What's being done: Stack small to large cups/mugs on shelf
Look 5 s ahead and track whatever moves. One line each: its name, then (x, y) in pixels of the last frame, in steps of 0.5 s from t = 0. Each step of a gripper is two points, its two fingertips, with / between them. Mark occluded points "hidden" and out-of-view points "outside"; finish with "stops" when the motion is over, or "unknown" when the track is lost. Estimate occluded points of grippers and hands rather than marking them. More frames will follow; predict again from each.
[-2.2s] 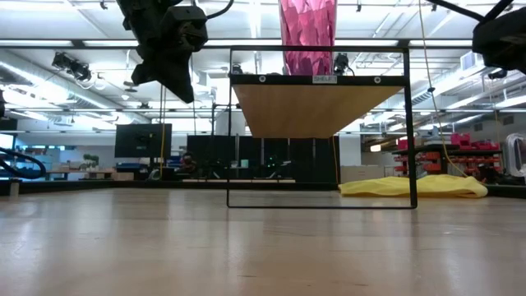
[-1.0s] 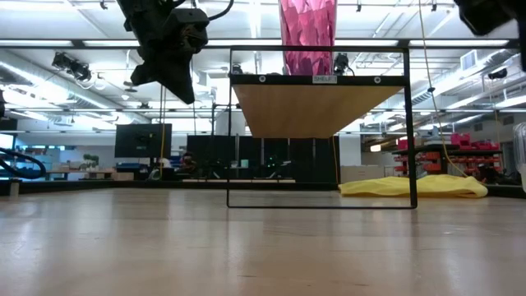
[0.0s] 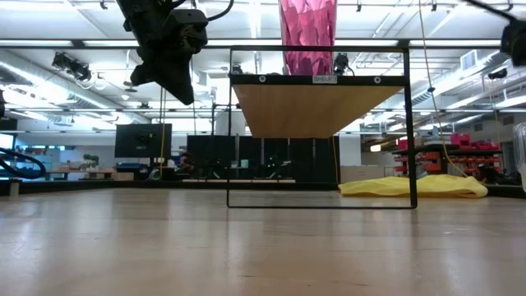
clear glass mug: (523, 156) (516, 164) (492, 163) (471, 161) (464, 160) stops
robot's right gripper: outside outside outside (481, 157)/(481, 157) (482, 116)/(483, 117) outside (502, 33)/(502, 37) (479, 50)/(487, 61) (505, 67)/(520, 83) (491, 13)/(501, 27) (465, 18)/(476, 31)

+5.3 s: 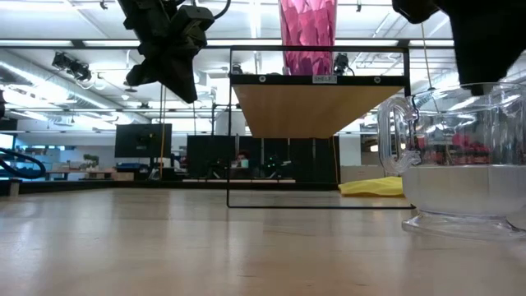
clear glass mug: (464, 160) (464, 160) (464, 160) (473, 158) (481, 151) (501, 53) (453, 35) (389, 41) (336, 42) (315, 42) (310, 43)
robot's right gripper: (473, 81)/(485, 88) (499, 89)/(511, 97) (480, 105)/(493, 111) (494, 126)/(502, 130) (497, 129)/(498, 129) outside (484, 20)/(484, 20) (417, 50)/(417, 50) (352, 58)/(352, 58) (328, 78)/(328, 78) (319, 87)/(319, 87)

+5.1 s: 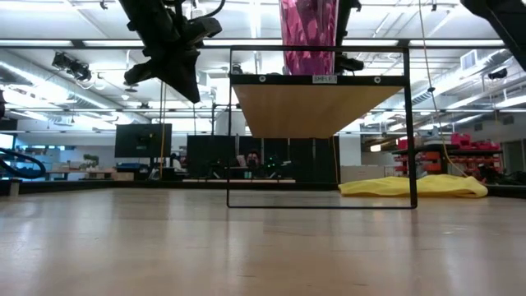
robot's left gripper: (197, 102)/(198, 101) (198, 102)/(198, 102) (197, 102)/(198, 102) (197, 102)/(198, 102) (197, 102)/(198, 102) (197, 102)/(198, 102) (221, 98)/(224, 96) (248, 92)/(251, 89) (250, 90)/(252, 86) (258, 92)/(260, 88) (270, 98)/(271, 94)
robot's right gripper: (317, 89)/(317, 89) (317, 89)/(317, 89) (318, 92)/(318, 92) (314, 95)/(315, 95) (311, 94)/(314, 95) (310, 92)/(313, 92) (312, 75)/(315, 76) (334, 57)/(334, 57) (338, 71)/(338, 71) (319, 88)/(319, 88) (317, 91)/(317, 91)

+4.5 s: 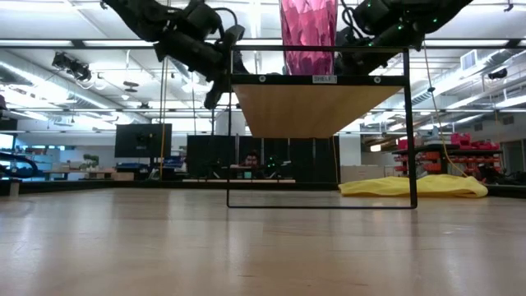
robot's left gripper: (258, 92)/(260, 88) (270, 98)/(271, 94) (267, 99)/(268, 95) (267, 98)/(269, 94) (271, 95)/(272, 91) (268, 98)/(270, 95) (268, 98)/(269, 94) (267, 97)/(269, 94) (263, 105)/(264, 102) (252, 58)/(253, 56) (232, 24)/(233, 22)
robot's right gripper: (319, 88)/(319, 88) (317, 91)/(317, 91) (317, 91)/(317, 91) (317, 90)/(317, 91) (318, 92)/(318, 92) (315, 89)/(315, 89) (315, 90)/(315, 90) (315, 90)/(315, 90) (320, 95)/(320, 95) (348, 39)/(348, 40) (392, 16)/(392, 17)

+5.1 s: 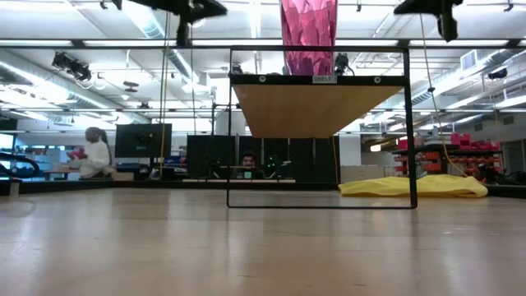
robot's left gripper: (228, 14)/(229, 12) outside outside outside outside outside outside (139, 35)/(137, 32) (143, 58)/(142, 56) (144, 79)/(143, 77) (144, 78)/(143, 76)
robot's right gripper: (395, 8)/(395, 8) outside outside outside outside outside outside outside (420, 20)/(420, 21) (412, 64)/(412, 64) (412, 64)/(412, 64)

